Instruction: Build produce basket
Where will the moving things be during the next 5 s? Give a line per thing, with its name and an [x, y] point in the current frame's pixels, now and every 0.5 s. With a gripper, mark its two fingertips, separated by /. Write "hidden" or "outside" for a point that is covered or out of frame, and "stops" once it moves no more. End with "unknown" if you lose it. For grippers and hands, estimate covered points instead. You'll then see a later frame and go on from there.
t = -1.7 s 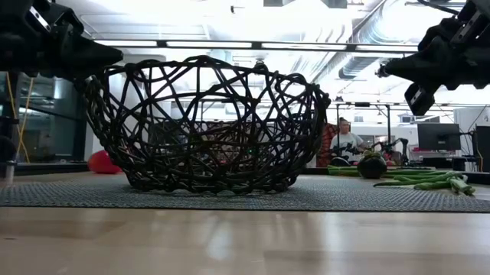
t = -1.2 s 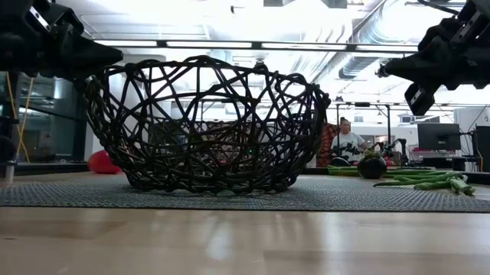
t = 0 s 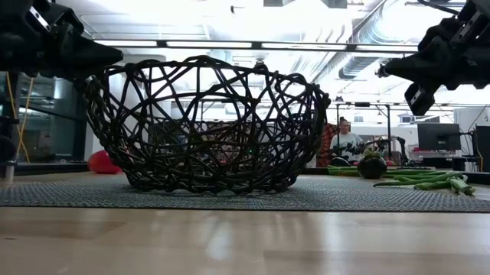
robot's left gripper: [121, 55]/[121, 54] [121, 55]/[121, 54] [120, 10]/[120, 10] outside [141, 17]/[145, 6] [139, 67]/[145, 67] [117, 120]/[112, 124] [122, 134]/[118, 142] [117, 137]/[122, 142] [116, 129]/[119, 134] [117, 132]/[123, 140]

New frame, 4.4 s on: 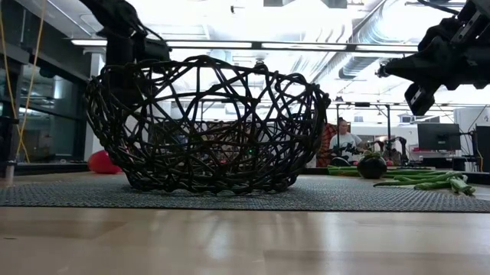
red-orange mango: [106, 162] [106, 162] [106, 162] [101, 162] [106, 142] [138, 91] [169, 41] [189, 9] [190, 6] [191, 3] [192, 2]
robot's left gripper: [112, 129]/[118, 135] [118, 130]/[123, 137] [113, 147]/[113, 157] [110, 157]/[100, 168] [107, 160]/[97, 170] [115, 145]/[111, 154] [182, 63]/[193, 54] [184, 8]/outside [189, 4]/outside [189, 1]/outside outside
robot's right gripper: [386, 70]/[386, 70] [386, 70]/[386, 70] [386, 70]/[386, 70] [386, 70]/[386, 70] [386, 70]/[386, 70] [386, 70]/[386, 70] [386, 70]/[386, 70] [386, 70]/[386, 70] [386, 70]/[386, 70] [385, 70]/[385, 70] outside

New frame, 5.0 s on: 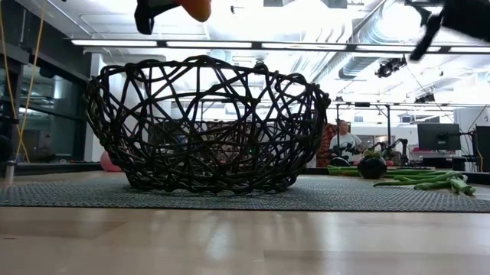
red-orange mango: [192, 2] [193, 2] [192, 7] [194, 68] [196, 129] [196, 150] [194, 155] stops
robot's left gripper: outside outside outside [198, 71]/[205, 50] [202, 141]/[210, 138] [207, 146]/[213, 146] [201, 148]/[209, 145] [218, 49]/[224, 15] outside outside outside
robot's right gripper: outside outside outside outside outside outside outside outside outside outside [324, 22]/[327, 27]

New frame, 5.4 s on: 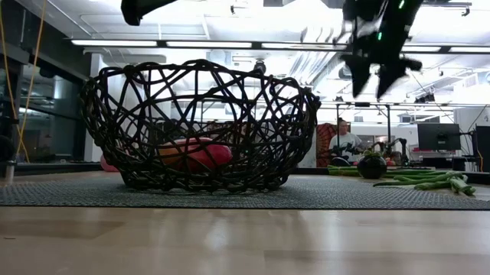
dark mangosteen: [372, 166] [373, 166] [374, 166] [375, 166] [376, 166] [369, 151] [326, 77] [289, 1] [272, 28] [251, 81] [251, 112]
robot's right gripper: [356, 102]/[378, 102] [363, 147]/[387, 142] [365, 152]/[380, 150] [372, 151]/[374, 150] [373, 150]/[374, 150] [373, 142]/[373, 142] [328, 52]/[328, 52] outside outside [256, 88]/[256, 88] [257, 125]/[257, 125]

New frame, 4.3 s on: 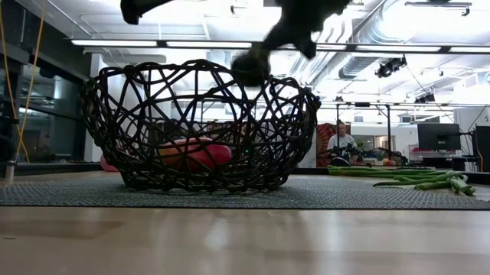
dark mangosteen: [251, 69] [251, 100] [251, 130] [251, 155] stops
robot's right gripper: [262, 52]/[262, 52] [256, 122]/[256, 122] [256, 125]/[258, 126] [254, 79]/[264, 87] [308, 40]/[316, 58] [312, 8]/[315, 29] [312, 14]/[317, 35] [367, 105]/[382, 103] [385, 156]/[398, 152] [395, 177]/[407, 171] [381, 180]/[392, 178]

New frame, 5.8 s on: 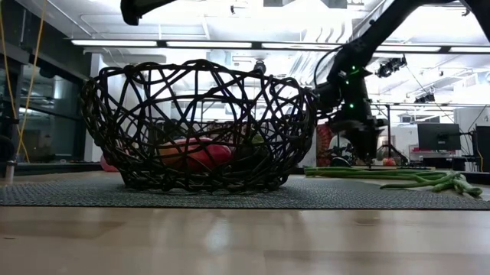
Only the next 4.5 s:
bundle of long green beans: [404, 178] [404, 178] [404, 178] [404, 178] [404, 178] [404, 178] [404, 178] [406, 178] [401, 170] [380, 150]
robot's right gripper: [365, 160]/[374, 158] [358, 158]/[369, 158] [343, 158]/[357, 160] [333, 158]/[344, 160] [335, 169]/[345, 167] [332, 172]/[344, 170] [333, 177]/[347, 176] [337, 177]/[346, 175] [346, 149]/[346, 148] [316, 50]/[316, 50]

